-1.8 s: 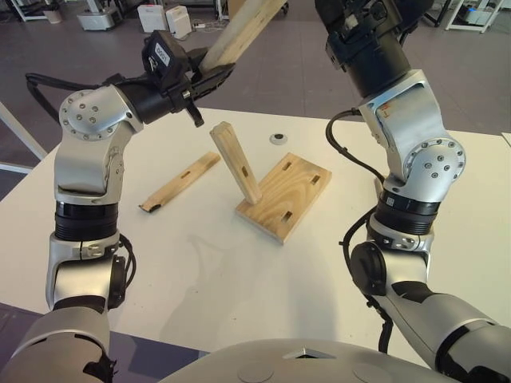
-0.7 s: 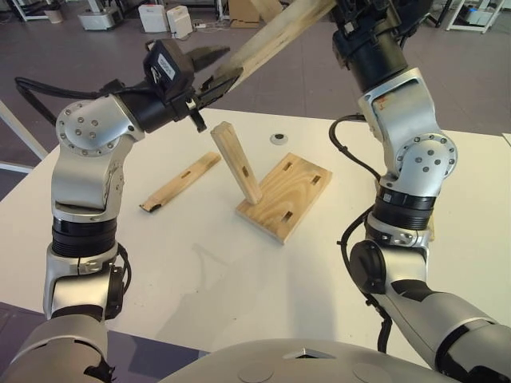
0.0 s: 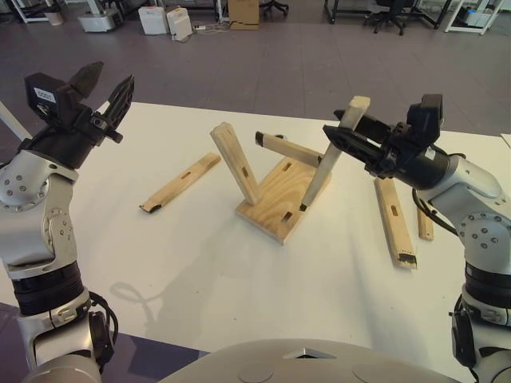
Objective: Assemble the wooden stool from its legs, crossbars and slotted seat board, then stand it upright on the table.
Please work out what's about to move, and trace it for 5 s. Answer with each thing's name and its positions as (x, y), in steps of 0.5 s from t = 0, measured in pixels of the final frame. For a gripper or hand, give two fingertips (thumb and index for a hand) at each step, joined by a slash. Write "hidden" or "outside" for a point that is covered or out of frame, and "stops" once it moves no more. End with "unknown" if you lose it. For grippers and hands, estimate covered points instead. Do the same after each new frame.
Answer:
slotted wooden seat board: (284, 196) (284, 196) (284, 196) (264, 188) (259, 189) (254, 189) (253, 190) (250, 191) (249, 189) stops
wooden stool leg: (237, 164) (237, 164) (236, 164) (223, 166) (220, 170) (217, 174) stops
wooden stool leg: (335, 153) (319, 177) (316, 185) (305, 179) (302, 175) (298, 171) (292, 168) (294, 169) (293, 168) (292, 168) (297, 167)
short wooden crossbar: (290, 149) (277, 167) (275, 173) (264, 172) (260, 173) (256, 173) (253, 172) (254, 176) (253, 175) (252, 173) (255, 171)
left gripper: (103, 61)/(133, 75) (113, 64)/(141, 76) (117, 57)/(145, 71) (133, 57)/(161, 71) (167, 82)/(193, 94) (192, 103)/(217, 113) (186, 109)/(212, 116) (189, 109)/(215, 116) (174, 63)/(208, 68) (157, 11)/(198, 11) (115, 17)/(149, 18)
right gripper: (323, 127)/(335, 112) (311, 155)/(322, 140) (307, 171)/(318, 154) (299, 173)/(304, 153) (298, 172)/(299, 152) (297, 171)/(293, 151) (293, 168)/(288, 150) (296, 171)/(290, 153) (289, 160)/(288, 133) (280, 146)/(287, 110) (285, 149)/(298, 109)

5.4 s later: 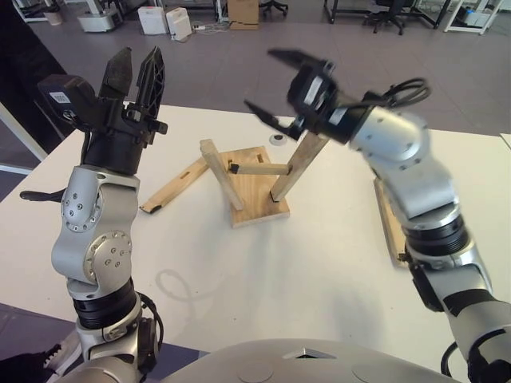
slotted wooden seat board: (252, 186) (253, 186) (257, 184) (260, 184) (261, 186) (266, 189) (273, 196) (286, 210) (284, 212) (279, 212) (278, 212)
wooden stool leg: (222, 175) (224, 176) (236, 175) (243, 176) (253, 179) (287, 180) (321, 180) (354, 178) (352, 173) (326, 148) (320, 143)
wooden stool leg: (302, 163) (303, 163) (311, 156) (315, 154) (316, 151) (321, 142) (321, 136) (316, 136) (306, 135) (263, 135) (254, 136)
short wooden crossbar: (260, 169) (263, 174) (274, 172) (279, 170) (285, 170) (303, 163) (319, 159) (329, 160) (324, 157) (293, 146) (287, 144)
left gripper: (129, 47)/(157, 46) (132, 63)/(160, 63) (145, 71)/(171, 73) (183, 97)/(205, 107) (233, 136)/(246, 151) (212, 160)/(225, 174) (200, 179)/(211, 193) (200, 189)/(210, 208) (211, 181)/(217, 197) (237, 182)/(241, 201) (219, 179)/(228, 194)
right gripper: (244, 101)/(267, 52) (247, 161)/(257, 128) (260, 149)/(275, 118) (281, 132)/(301, 100) (316, 148)/(339, 127) (318, 188)/(339, 171) (327, 208)/(346, 194) (347, 199)/(365, 185) (326, 224)/(341, 204) (310, 212)/(328, 197) (342, 211)/(360, 201)
human hand: outside (63, 55)/(57, 61) (74, 49)/(74, 58) (20, 78)/(16, 85) (42, 59)/(41, 67) (45, 57)/(44, 65) (51, 55)/(50, 63) (61, 52)/(59, 62) (54, 55)/(53, 65) stops

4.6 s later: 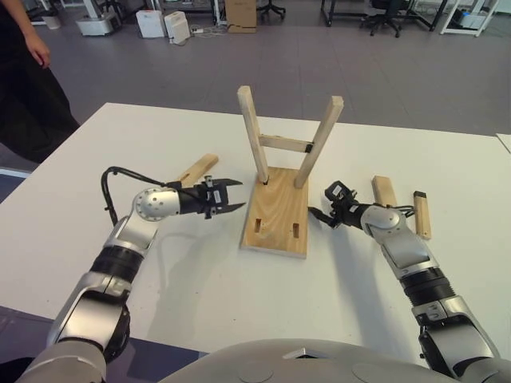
short wooden crossbar: (422, 215) (424, 216) (426, 217) (426, 217) (321, 24) (282, 41) (264, 31) (174, 98) (174, 144) (178, 153) (179, 152)
left gripper: (243, 183)/(246, 203) (213, 178)/(223, 192) (183, 173)/(200, 181) (159, 163)/(180, 166) (220, 0)/(242, 0) (251, 0)/(269, 0) (240, 0)/(257, 0) (161, 69)/(174, 74) (168, 121)/(179, 126) (175, 130)/(184, 136) (176, 129)/(185, 134)
right gripper: (307, 207)/(327, 194) (351, 212)/(368, 202) (395, 216)/(409, 211) (419, 218)/(433, 216) (306, 26)/(329, 11) (267, 41)/(288, 25) (260, 46)/(280, 30) (445, 9)/(465, 6) (487, 0)/(507, 0) (479, 0)/(499, 0) (470, 0)/(491, 0)
human hand: (50, 56)/(48, 66) (54, 56)/(52, 67) (58, 56)/(57, 67) (59, 57)/(57, 68) (55, 50)/(53, 61) (52, 51)/(51, 61) (53, 51)/(50, 61) (56, 50)/(54, 61) (56, 51)/(54, 61) (54, 55)/(53, 65) (41, 66)/(39, 76)

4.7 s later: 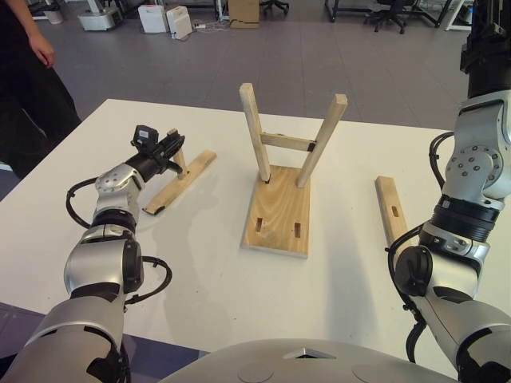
wooden stool leg: (180, 182) (180, 181) (181, 180) (180, 180) (181, 181) (182, 183) (172, 189) (175, 192) (178, 196) (189, 173) (238, 44)
short wooden crossbar: (178, 154) (179, 151) (180, 149) (177, 150) (177, 152) (179, 153) (165, 161) (168, 166) (171, 170) (183, 144) (232, 0)
left gripper: (176, 131)/(184, 136) (177, 128)/(186, 133) (178, 125)/(187, 130) (174, 127)/(183, 132) (174, 128)/(183, 134) (176, 131)/(184, 136) (159, 146)/(169, 150) (159, 171)/(172, 175) (159, 196)/(175, 201) (168, 192)/(187, 198) (209, 74)/(231, 85)
right gripper: (475, 0)/(495, 0) (467, 0)/(489, 0) (458, 0)/(482, 0) (453, 0)/(477, 0) (450, 0)/(475, 0) (449, 0)/(473, 0) (449, 1)/(474, 2) (453, 7)/(475, 12) (457, 13)/(476, 22) (437, 15)/(455, 25) (318, 4)/(343, 0)
human hand: (54, 57)/(52, 67) (32, 72)/(30, 83) (11, 88)/(8, 98) outside outside outside outside outside outside outside outside

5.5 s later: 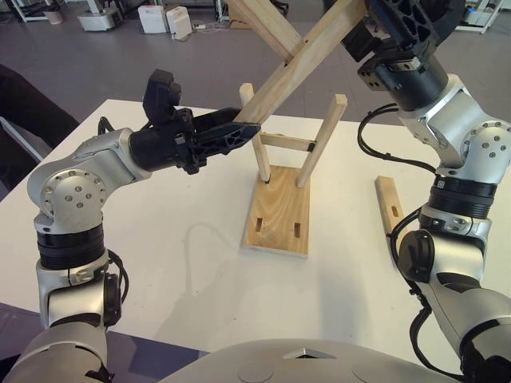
wooden stool leg: (323, 141) (322, 142) (321, 142) (321, 143) (320, 143) (320, 144) (321, 141) (315, 140) stops
wooden stool leg: (256, 132) (256, 133) (256, 134) (255, 134) (255, 135) (255, 135) (257, 132) (251, 134) stops
short wooden crossbar: (289, 142) (289, 143) (288, 143) (288, 144) (288, 144) (287, 144) (288, 142) (282, 142) stops
wooden stool leg: (302, 64) (314, 105) (326, 146) (332, 178) (328, 185) (331, 186) (329, 186) (321, 191) (319, 195) stops
short wooden crossbar: (262, 20) (270, 79) (278, 139) (283, 178) (282, 185) (286, 185) (285, 186) (277, 195) (275, 200) stops
left gripper: (241, 110)/(261, 128) (215, 148)/(234, 159) (188, 185)/(207, 190) (180, 206)/(198, 207) (176, 204)/(194, 203) (175, 203)/(193, 202) (177, 203)/(195, 201) (179, 203)/(197, 202) (179, 207)/(197, 205) (178, 213)/(196, 210) (178, 217)/(197, 213)
right gripper: (329, 0)/(363, 0) (328, 60)/(350, 54) (327, 120)/(337, 109) (325, 163)/(328, 148) (322, 172)/(325, 157) (327, 173)/(329, 160) (324, 176)/(327, 161) (314, 189)/(315, 172) (330, 197)/(336, 181) (362, 196)/(381, 186) (388, 230)/(409, 226)

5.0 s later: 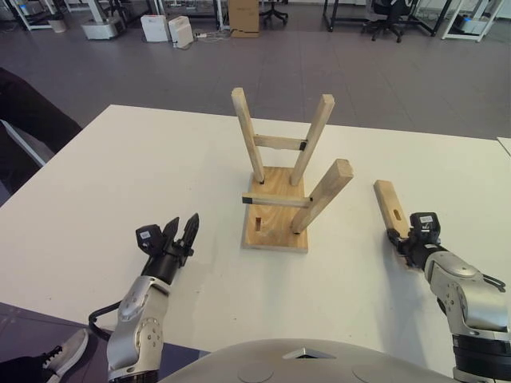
wooden stool leg: (313, 140) (313, 138) (314, 136) (314, 136) (313, 137) (312, 138) (311, 139) (311, 139) (312, 139) (307, 137) (300, 134)
wooden stool leg: (248, 136) (248, 133) (248, 132) (248, 132) (248, 132) (247, 133) (246, 134) (246, 134) (247, 135) (241, 136) (235, 136)
short wooden crossbar: (280, 143) (281, 141) (281, 140) (281, 140) (281, 140) (280, 141) (279, 141) (279, 142) (279, 142) (274, 141) (267, 140)
wooden stool leg: (398, 223) (341, 124) (295, 74) (279, 84) (262, 71) (236, 138) (216, 191) (223, 191) (229, 190) (234, 193) (238, 198)
left gripper: (178, 217)/(197, 213) (192, 99)/(213, 97) (206, 17)/(228, 16) (213, 0)/(233, 0) (188, 16)/(206, 18) (203, 98)/(214, 110) (217, 163)/(221, 184) (226, 164)/(226, 184) (235, 166)/(232, 185) (243, 180)/(243, 203) (252, 197)/(256, 225)
right gripper: (388, 230)/(409, 226) (337, 132)/(353, 124) (298, 88)/(311, 75) (287, 105)/(298, 88) (298, 101)/(301, 89) (311, 170)/(320, 160) (321, 225)/(333, 217) (314, 228)/(326, 218) (308, 230)/(319, 218) (311, 224)/(322, 213) (316, 215)/(328, 207)

